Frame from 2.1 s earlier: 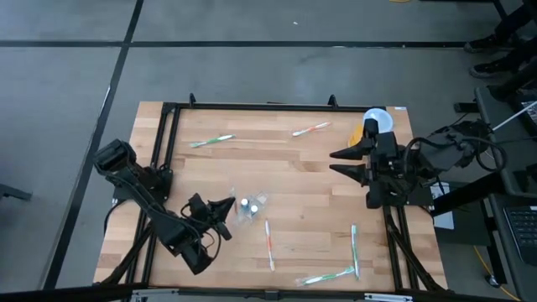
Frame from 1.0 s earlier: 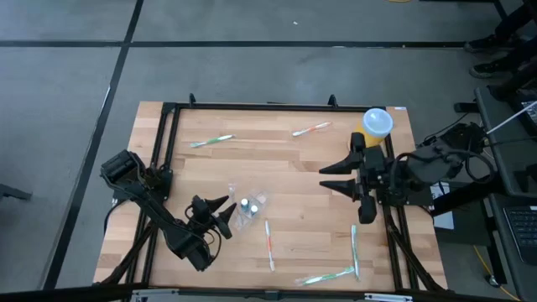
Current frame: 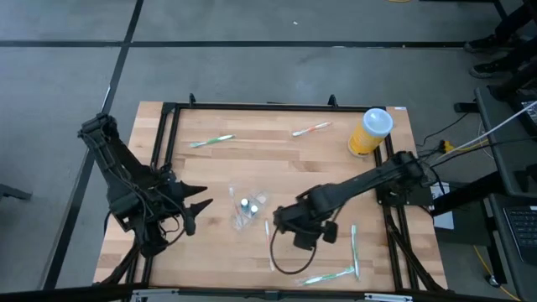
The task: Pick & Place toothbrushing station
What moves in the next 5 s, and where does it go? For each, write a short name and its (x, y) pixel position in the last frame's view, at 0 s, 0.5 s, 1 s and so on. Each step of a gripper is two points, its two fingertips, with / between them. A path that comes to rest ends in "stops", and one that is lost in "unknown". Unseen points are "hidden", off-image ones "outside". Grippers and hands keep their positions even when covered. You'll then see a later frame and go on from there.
wrapped orange toothbrush: (269, 245) (269, 245) (269, 245) (269, 244) (272, 247) (277, 254) (281, 258) (283, 258) (284, 259) (278, 251) (275, 247)
robot's right gripper: (305, 237)/(297, 234) (271, 232)/(264, 230) (270, 238)/(264, 237) (271, 238)/(265, 237) (271, 242)/(269, 241) (284, 250)/(283, 250) (284, 251)/(284, 251) (288, 254)/(285, 252) (290, 257)/(284, 252) (283, 247)/(282, 247) (276, 234)/(275, 234)

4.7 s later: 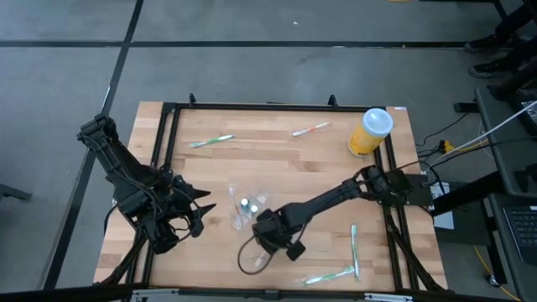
wrapped orange toothbrush: (274, 246) (276, 248) (265, 227) (248, 185) (243, 181) (237, 181) (223, 178) (218, 193) (230, 214) (234, 213) (237, 212)
robot's left gripper: (211, 193)/(216, 204) (209, 191)/(214, 202) (210, 190)/(216, 200) (228, 190)/(233, 203) (245, 170)/(250, 184) (248, 169)/(249, 171) (232, 157)/(233, 158) (222, 188)/(222, 189) (237, 210)/(238, 211) (234, 203)/(235, 204) (237, 206)/(238, 207)
robot's right gripper: (277, 239)/(277, 238) (280, 243)/(279, 243) (273, 222)/(273, 221) (256, 180)/(257, 180) (252, 177)/(252, 176) (251, 175)/(251, 174) (246, 174)/(246, 173) (279, 153)/(280, 148) (293, 159)/(294, 155) (297, 166)/(298, 162) (303, 171)/(304, 167)

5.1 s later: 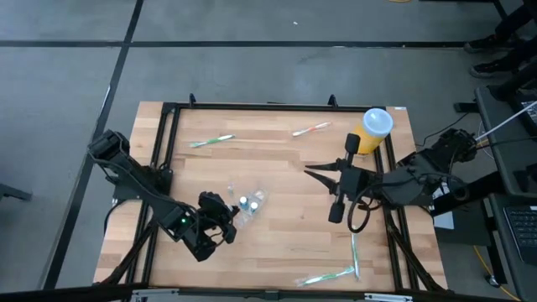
robot's left gripper: (239, 207)/(240, 209) (237, 194)/(245, 204) (228, 157)/(236, 169) (228, 145)/(234, 160) (224, 137)/(231, 151) (223, 136)/(230, 148) (224, 140)/(230, 152) (224, 141)/(230, 153) (230, 147)/(237, 159) stops
robot's right gripper: (305, 170)/(306, 167) (319, 170)/(320, 167) (331, 176)/(332, 173) (287, 184)/(286, 182) (297, 132)/(297, 130) (303, 122)/(305, 122) (298, 128)/(300, 127) (304, 128)/(304, 126) (297, 138)/(297, 130) (294, 139)/(293, 130) (292, 140)/(291, 135)

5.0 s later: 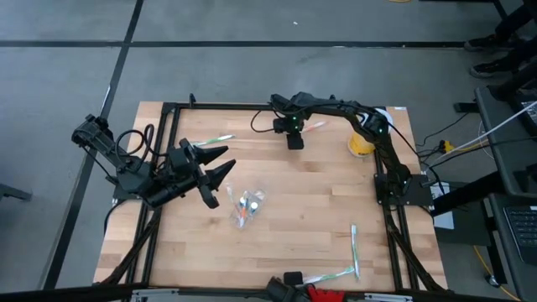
wrapped orange toothbrush: (308, 129) (305, 131) (287, 133) (273, 182) (247, 211) (239, 214) (240, 212) (243, 209) stops
robot's left gripper: (228, 147)/(235, 160) (226, 145)/(234, 156) (206, 122)/(218, 129) (204, 118)/(211, 123) (199, 128)/(206, 131) (200, 145)/(206, 147) stops
robot's right gripper: (292, 140)/(291, 135) (287, 136)/(287, 136) (274, 129)/(274, 129) (264, 182)/(264, 182) (233, 219)/(233, 219) (226, 215)/(226, 215) (230, 209)/(230, 209) (234, 206)/(234, 206) (236, 204)/(236, 204) (234, 206)/(235, 196) (233, 205)/(233, 193)

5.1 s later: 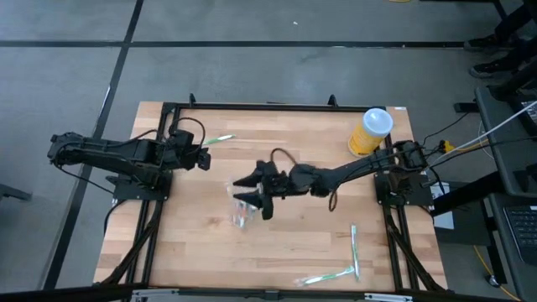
wrapped green toothbrush: (212, 141) (212, 141) (212, 141) (212, 141) (214, 140) (216, 138) (216, 138) (217, 137) (226, 135) (249, 140) (268, 166)
robot's left gripper: (202, 146)/(208, 148) (203, 138)/(208, 134) (204, 145)/(206, 139) (201, 148)/(204, 142) (202, 144)/(204, 140) (213, 140)/(213, 138) (201, 145)/(205, 135) (203, 141)/(205, 137) (221, 118)/(221, 118) (247, 142)/(247, 143) (277, 165)/(277, 165)
robot's right gripper: (233, 196)/(233, 184) (245, 181)/(244, 169) (259, 179)/(255, 166) (261, 190)/(256, 177) (269, 192)/(262, 179) (274, 186)/(267, 172) (277, 186)/(269, 173) (278, 183)/(271, 171) (295, 162)/(288, 148) (303, 157)/(300, 143) (289, 168)/(283, 156)

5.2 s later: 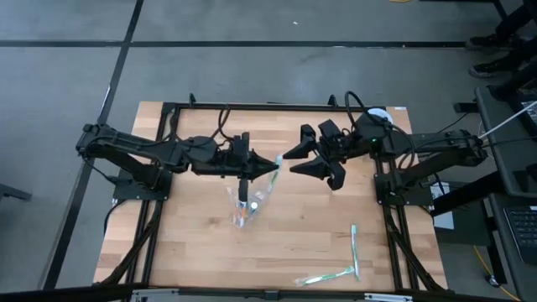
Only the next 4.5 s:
wrapped green toothbrush: (274, 174) (274, 175) (274, 174) (274, 174) (272, 170) (270, 169) (266, 182) (260, 187) (260, 189) (258, 183)
robot's left gripper: (279, 166)/(279, 166) (278, 166)/(278, 166) (278, 166)/(278, 166) (278, 166)/(278, 166) (278, 166)/(278, 166) (269, 149)/(270, 156) (224, 116)/(231, 128) (212, 136)/(219, 147) (207, 148)/(214, 159) (208, 150)/(214, 161)
robot's right gripper: (289, 169)/(283, 157) (286, 160)/(281, 148) (282, 162)/(277, 150) (280, 161)/(276, 151) (278, 157)/(278, 157) (280, 154)/(280, 153) (272, 165)/(272, 165) (257, 172)/(257, 172) (260, 173)/(260, 173) (255, 167)/(255, 167)

